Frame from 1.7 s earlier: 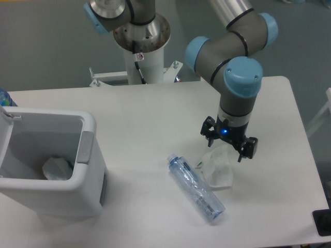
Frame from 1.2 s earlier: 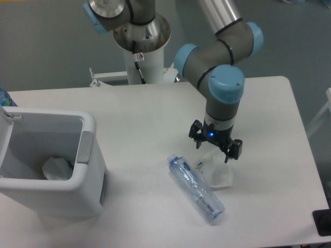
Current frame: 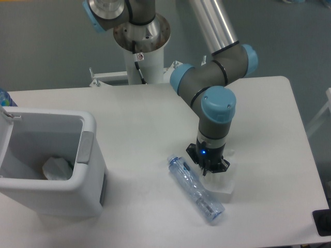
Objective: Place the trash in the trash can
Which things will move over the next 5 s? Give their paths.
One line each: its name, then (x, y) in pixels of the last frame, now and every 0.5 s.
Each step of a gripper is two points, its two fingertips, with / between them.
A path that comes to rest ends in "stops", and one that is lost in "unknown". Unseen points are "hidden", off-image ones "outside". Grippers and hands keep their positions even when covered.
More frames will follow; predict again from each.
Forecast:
crumpled white plastic wrapper: (220, 176) (209, 181) (167, 183) (116, 168) (71, 147) (59, 156) (60, 169) stops
black two-finger gripper: (203, 174)/(206, 175) (192, 179)/(195, 180) (148, 177)/(152, 178) (96, 165)/(100, 166) (49, 146)/(53, 147) (26, 134)/(42, 142) (36, 133)/(74, 150) (90, 154)/(135, 167) (147, 184)/(186, 188) (186, 205)/(220, 202) (193, 205)/(226, 201)

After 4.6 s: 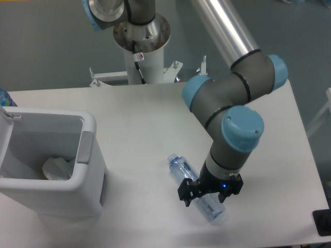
clear plastic bottle: (197, 188) (197, 188) (197, 188) (197, 188) (195, 188) (199, 184) (193, 186) (170, 195) (92, 174) (47, 161) (45, 160)
black two-finger gripper: (187, 206)/(221, 202) (194, 205)/(227, 200) (200, 206)/(230, 202) (199, 209)/(228, 204) (195, 211)/(223, 207) (198, 212)/(218, 209) (191, 212)/(213, 207) (160, 213)/(188, 210) (74, 178)/(112, 186) (30, 158)/(76, 176) (38, 160)/(89, 184)

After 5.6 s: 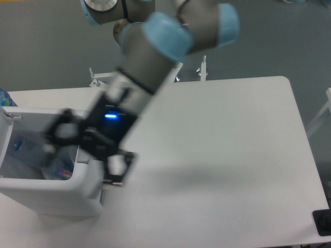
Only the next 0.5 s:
black two-finger gripper: (48, 162)/(103, 192) (183, 174)/(230, 189)

